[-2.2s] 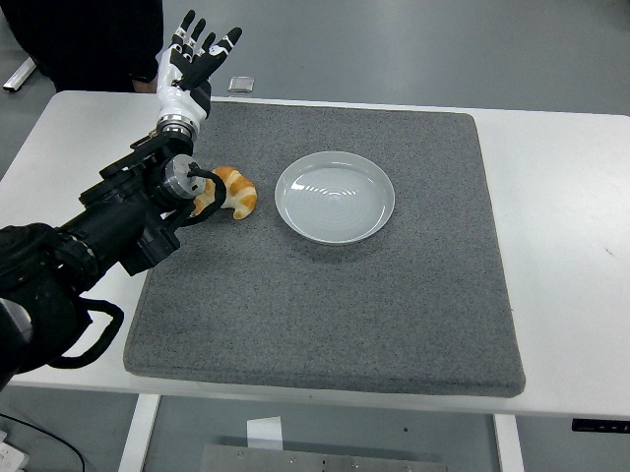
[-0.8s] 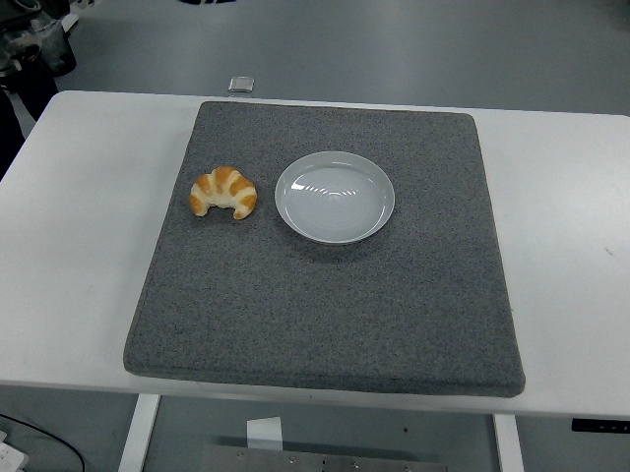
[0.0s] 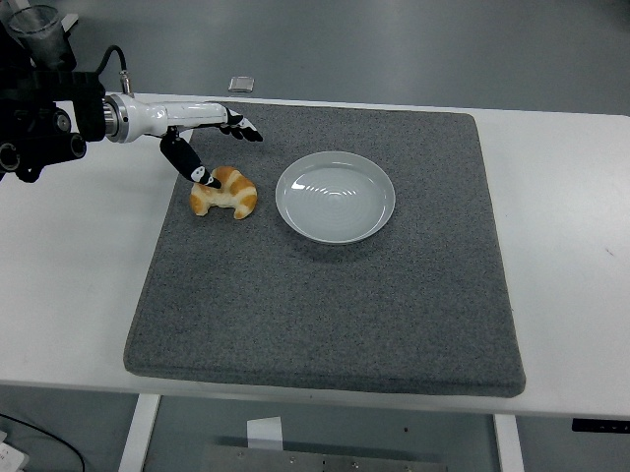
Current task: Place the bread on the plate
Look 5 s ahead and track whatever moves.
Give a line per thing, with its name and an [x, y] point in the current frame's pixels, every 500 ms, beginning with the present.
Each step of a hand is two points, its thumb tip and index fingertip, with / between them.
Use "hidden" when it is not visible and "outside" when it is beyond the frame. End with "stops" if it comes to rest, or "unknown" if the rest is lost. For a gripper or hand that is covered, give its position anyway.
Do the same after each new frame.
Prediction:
croissant: [223, 193] [223, 193] [223, 193] [224, 188] [225, 174] [238, 76] [284, 48] [339, 110] [333, 169] [322, 187] [315, 191]
black and white robot hand: [219, 185]/[260, 139] [216, 203]/[258, 160] [221, 211]/[261, 173] [229, 209]/[262, 180] [234, 189]/[258, 169] [250, 94]/[277, 71] [297, 68]/[327, 45] [348, 128]/[378, 108] [340, 183]/[369, 167] [329, 201]/[356, 186] [322, 205]/[348, 189]

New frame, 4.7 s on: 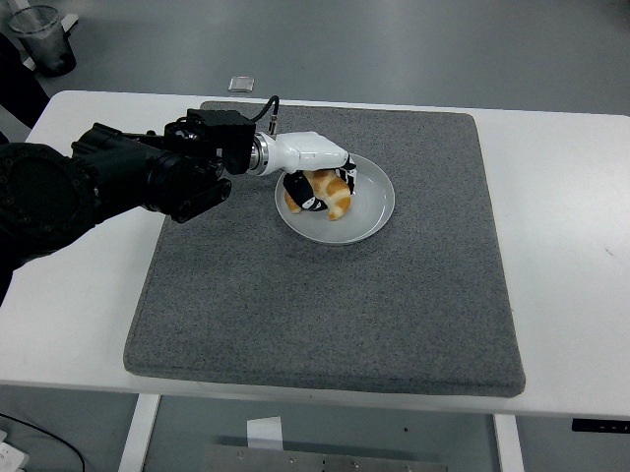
croissant: [318, 193] [312, 190] [302, 182] [305, 178] [307, 176] stops
black and white robot hand: [326, 206]/[352, 192] [320, 204]/[346, 188] [310, 196]/[335, 179] [310, 192]/[341, 169] [310, 189]/[353, 149] [328, 160]/[378, 104] [355, 121]/[397, 48] [311, 36]/[303, 13] [251, 1]/[216, 0] [211, 12]/[174, 12] [198, 23]/[161, 25]

